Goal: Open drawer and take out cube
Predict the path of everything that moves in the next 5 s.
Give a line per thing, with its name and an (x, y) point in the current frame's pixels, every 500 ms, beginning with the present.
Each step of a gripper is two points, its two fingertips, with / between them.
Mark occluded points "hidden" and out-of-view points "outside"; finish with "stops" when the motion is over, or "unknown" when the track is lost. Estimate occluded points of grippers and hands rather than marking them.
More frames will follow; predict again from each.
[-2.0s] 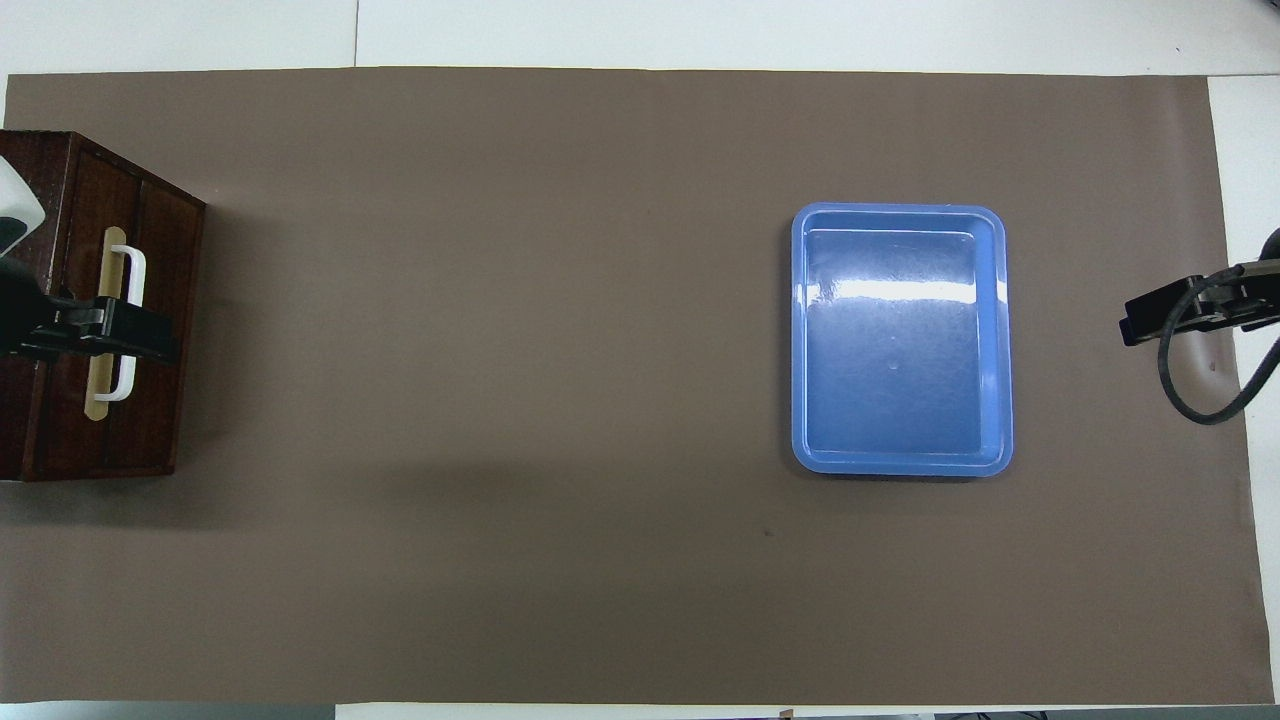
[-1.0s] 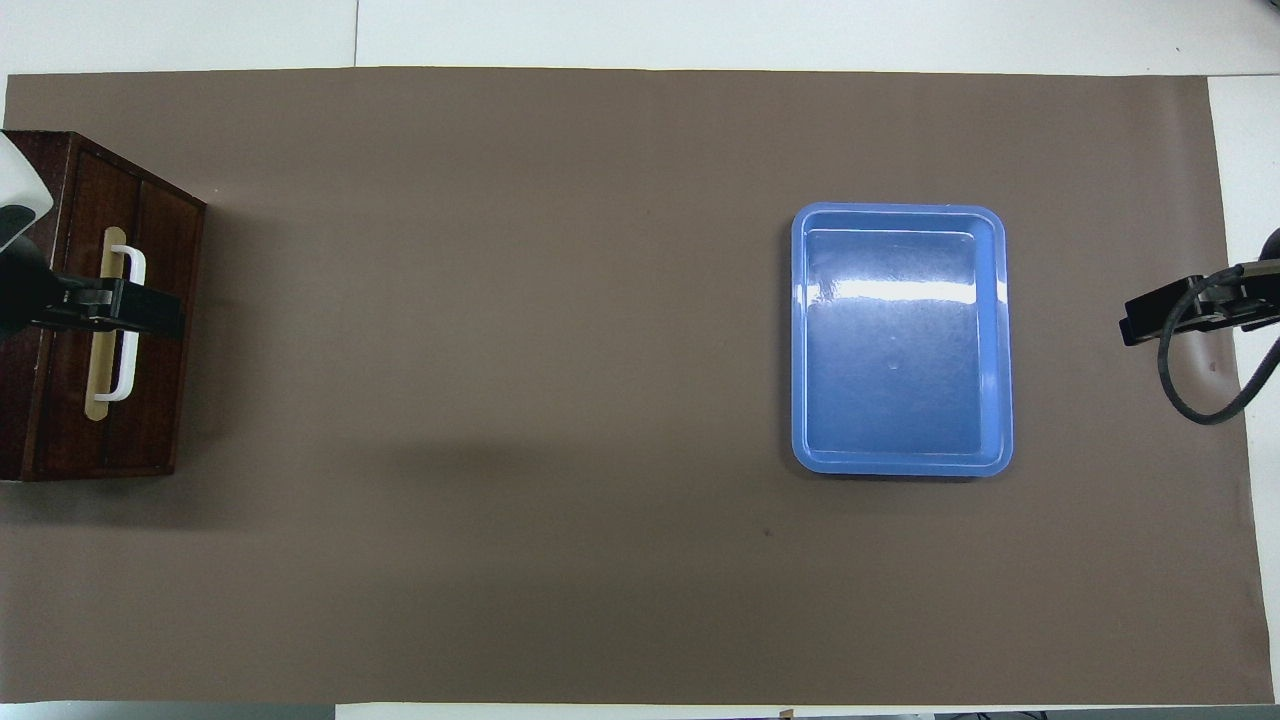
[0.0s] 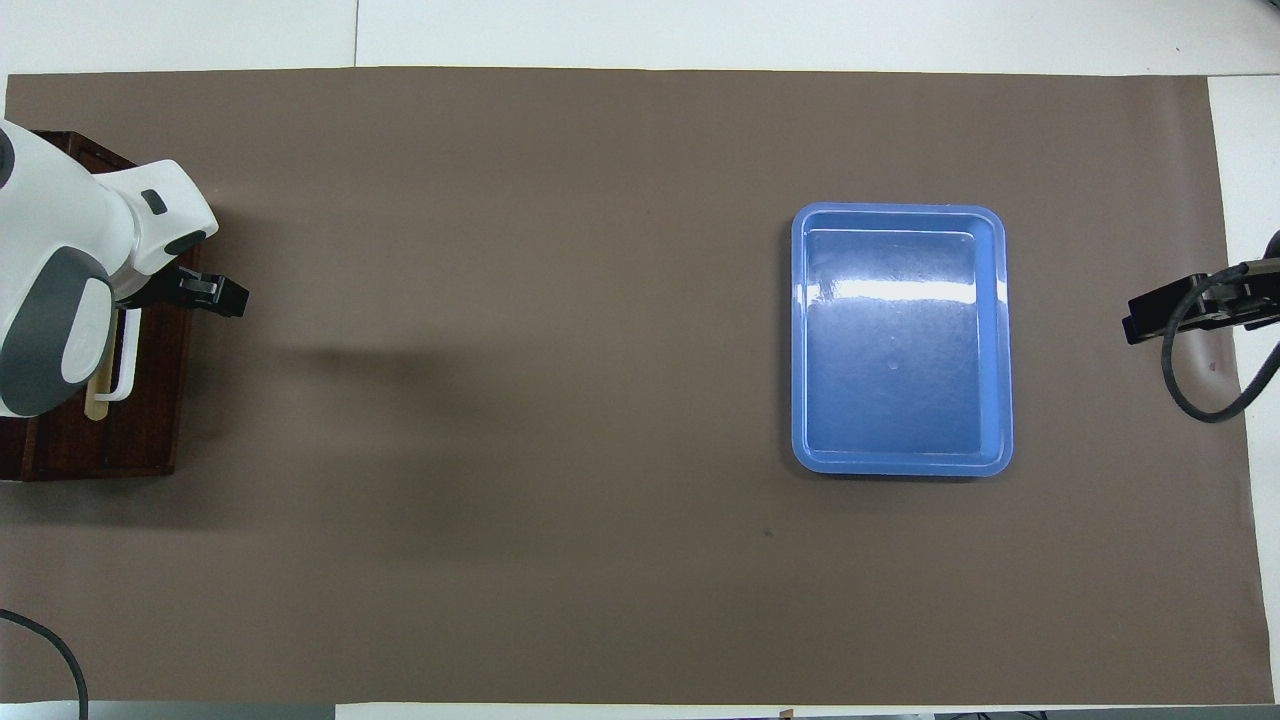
wooden drawer with white handle: (48, 318) (48, 318) (48, 318) (48, 318) (48, 318) (53, 318) (77, 318) (107, 318) (124, 318) (148, 318) (152, 318)
robot's left gripper: (227, 305)/(136, 286) (199, 317)/(106, 296) (191, 318)/(95, 297) (205, 320)/(114, 300) (211, 321)/(121, 300) (223, 323)/(135, 300) (259, 326)/(173, 301) (299, 331)/(214, 308) (312, 331)/(228, 310) (343, 333)/(259, 314) (347, 333)/(263, 316)

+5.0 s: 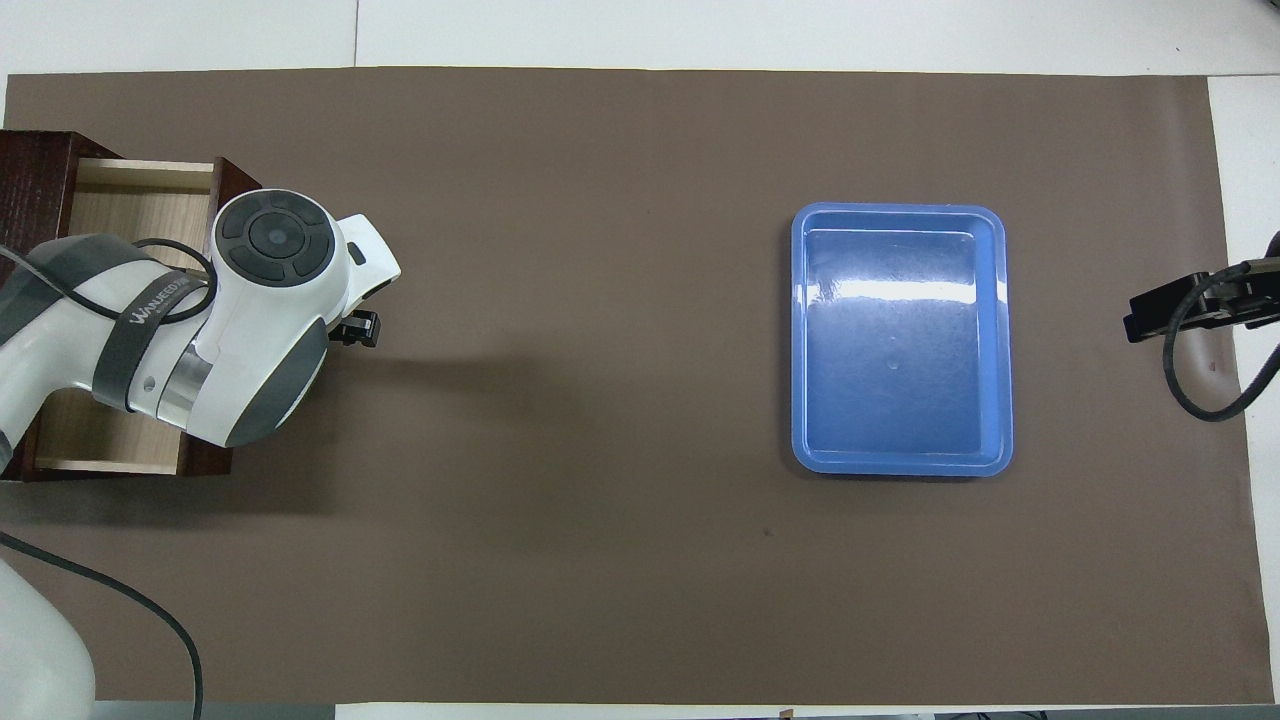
robot's left gripper: (347, 333)/(263, 316) (339, 336)/(256, 313) (334, 327)/(244, 308) (235, 284)/(130, 296) (148, 256)/(84, 330) (116, 255)/(84, 338) (125, 266)/(95, 347) (124, 261)/(97, 341) (127, 265)/(101, 343) (131, 270)/(104, 347) (121, 274)/(97, 347)
robot's right gripper: (1245, 314)/(1135, 327) (1245, 315)/(1135, 328) (1247, 315)/(1137, 327) (1247, 315)/(1137, 327) (1245, 316)/(1136, 329) (1244, 318)/(1134, 330) (1238, 312)/(1129, 325) (1232, 321)/(1124, 334) (1231, 323)/(1124, 335) (1231, 323)/(1124, 336) (1184, 339)/(1080, 335)

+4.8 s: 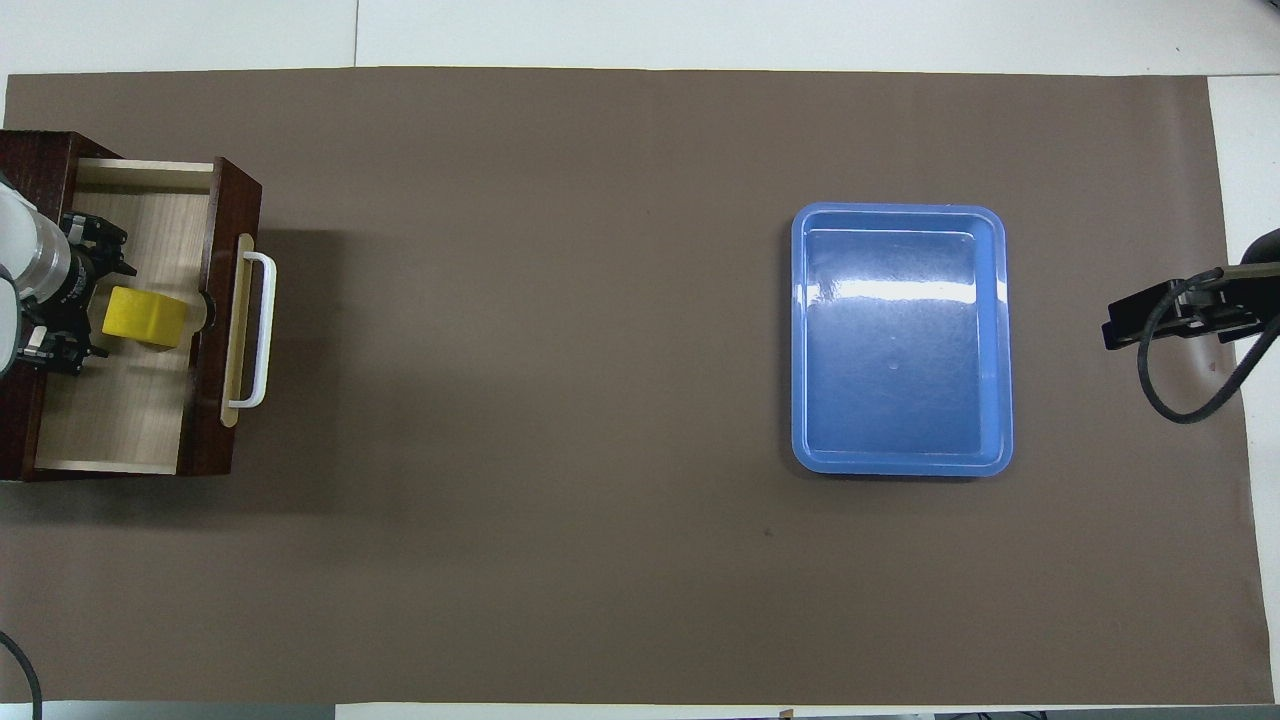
yellow cube: (146, 316) (146, 316) (146, 316) (145, 317) (146, 311) (129, 278) (285, 283) (398, 305) (462, 320) (478, 316) (487, 313)
robot's left gripper: (123, 273)/(98, 348) (123, 275)/(99, 348) (124, 276)/(101, 347) (124, 290)/(108, 336) (128, 286)/(112, 332) (103, 247)/(87, 299) (260, 247)/(243, 300) (368, 277)/(362, 330) (430, 294)/(431, 346) (449, 297)/(450, 349) (454, 289)/(456, 341)
robot's right gripper: (1217, 330)/(1111, 335) (1108, 366)/(1009, 344) (1081, 374)/(987, 343) (1080, 374)/(986, 343) (1080, 374)/(986, 343) (1073, 377)/(980, 342) (903, 394)/(829, 333) (718, 418)/(671, 341) (628, 425)/(606, 340) (577, 406)/(565, 322) (542, 370)/(543, 284)

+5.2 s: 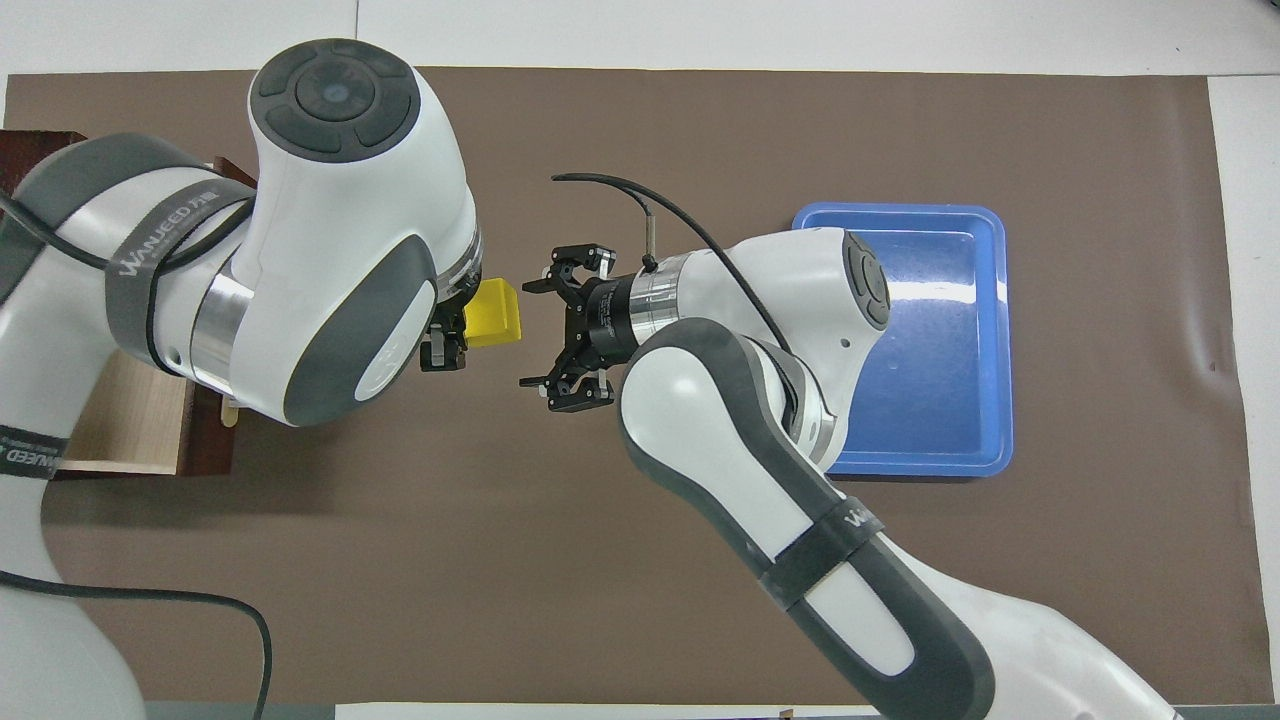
robot's left gripper: (455, 288)/(456, 341) (454, 287)/(456, 339) (455, 288)/(456, 340) (455, 288)/(456, 340) (454, 289)/(456, 341) (453, 299)/(455, 351) (455, 297)/(456, 349) (454, 295)/(455, 347) (453, 293)/(454, 345) (453, 293)/(454, 345) (447, 264)/(451, 353)
robot's right gripper: (525, 379)/(526, 293) (514, 386)/(515, 300) (519, 365)/(522, 276) (509, 370)/(511, 281) (502, 377)/(502, 288) (495, 357)/(496, 297) (497, 351)/(497, 296) (496, 349)/(496, 293) stops

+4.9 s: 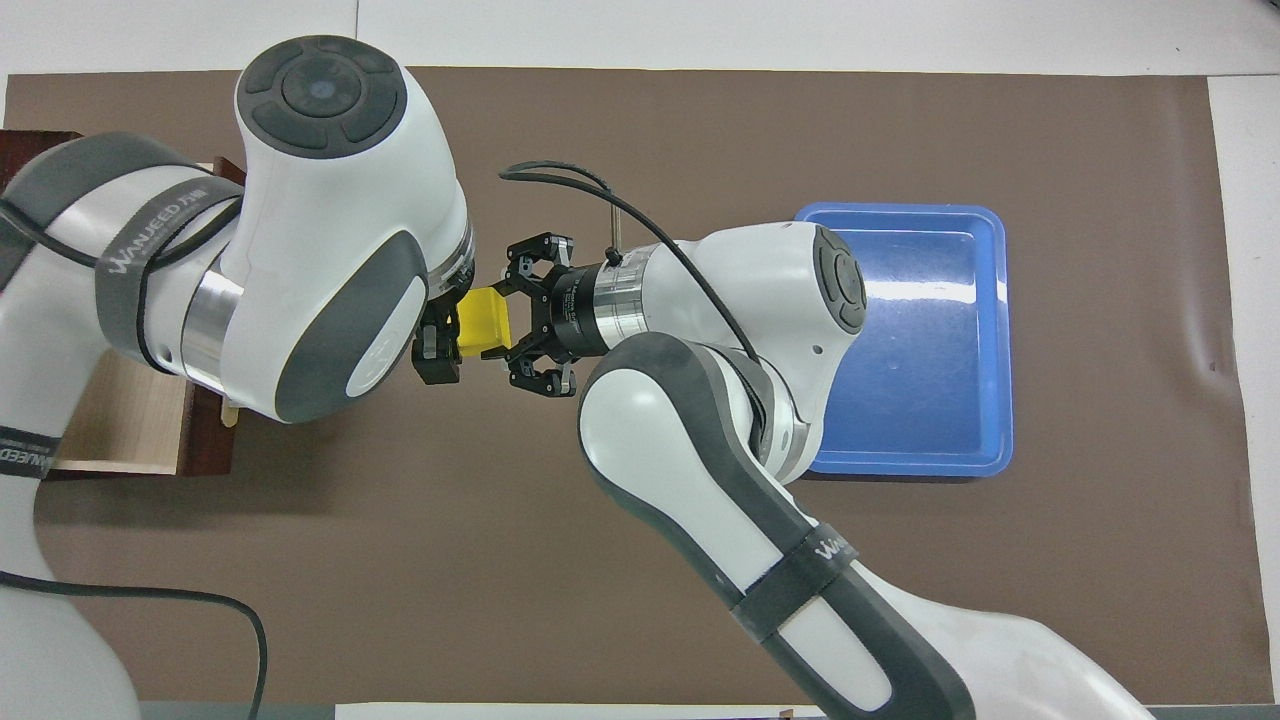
wooden drawer with white handle: (152, 318) (152, 318) (152, 318) (152, 318) (152, 318) (151, 318) (142, 318) (71, 318) (52, 318) stops
yellow cube: (480, 322) (525, 296) (608, 252) (762, 260) (874, 287) (909, 329) (916, 342) (898, 346) stops
robot's left gripper: (447, 265)/(451, 353) (433, 255)/(438, 344) (388, 236)/(390, 325) (344, 211)/(333, 300) (292, 226)/(286, 309) (257, 264)/(253, 345) (223, 272)/(212, 352) (126, 265)/(116, 347) (98, 264)/(89, 347) (84, 263)/(76, 346) (84, 257)/(74, 341)
robot's right gripper: (488, 351)/(487, 295) (499, 342)/(499, 286) (611, 287)/(612, 233) (780, 259)/(781, 208) (872, 312)/(870, 265) (919, 360)/(914, 316) (914, 363)/(912, 320) (897, 367)/(894, 325) (899, 370)/(896, 326) (907, 382)/(903, 313) (917, 369)/(910, 297)

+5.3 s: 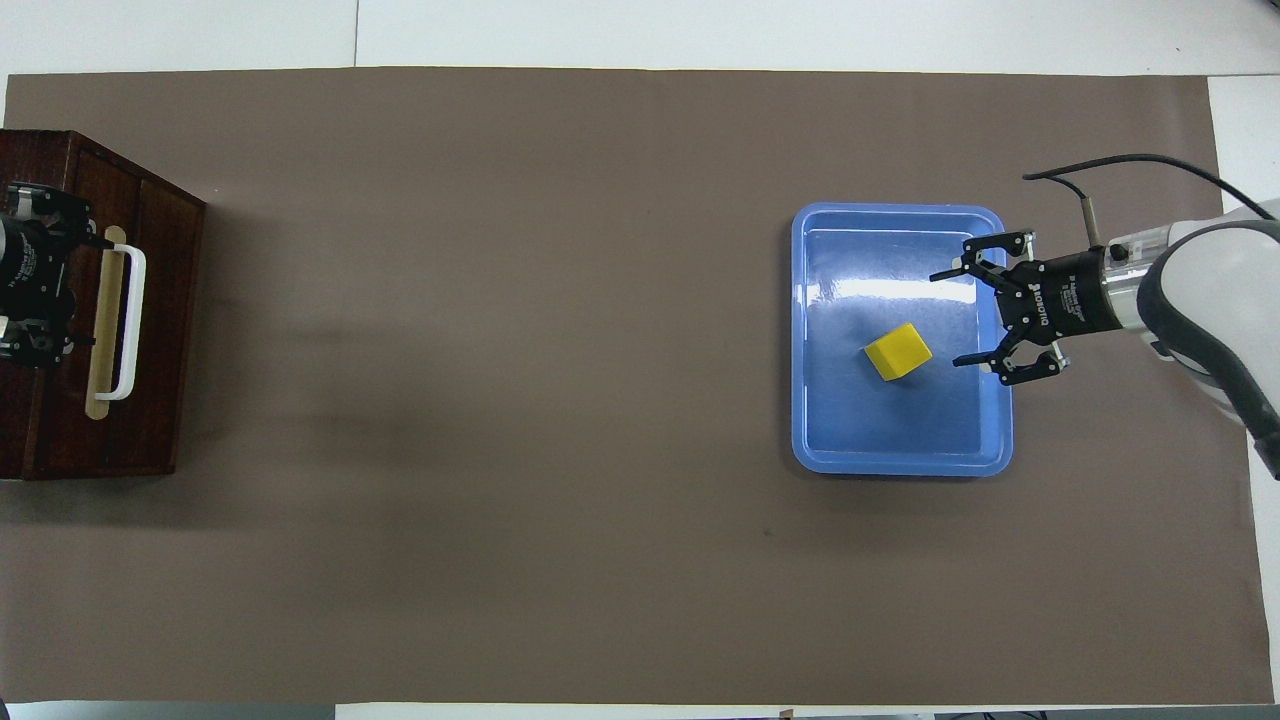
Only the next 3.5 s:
robot's left gripper: (101, 247)/(85, 335) (151, 248)/(112, 341) (136, 280)/(48, 347) (131, 314)/(23, 350) (150, 333)/(45, 357) (146, 326)/(38, 345) (160, 332)/(54, 349) (176, 346)/(70, 352)
robot's right gripper: (955, 356)/(932, 279) (1103, 340)/(1030, 288) (1243, 326)/(1141, 334) outside/(1180, 372) outside/(1178, 386) outside/(1192, 375) outside/(1190, 330) outside/(1180, 329)

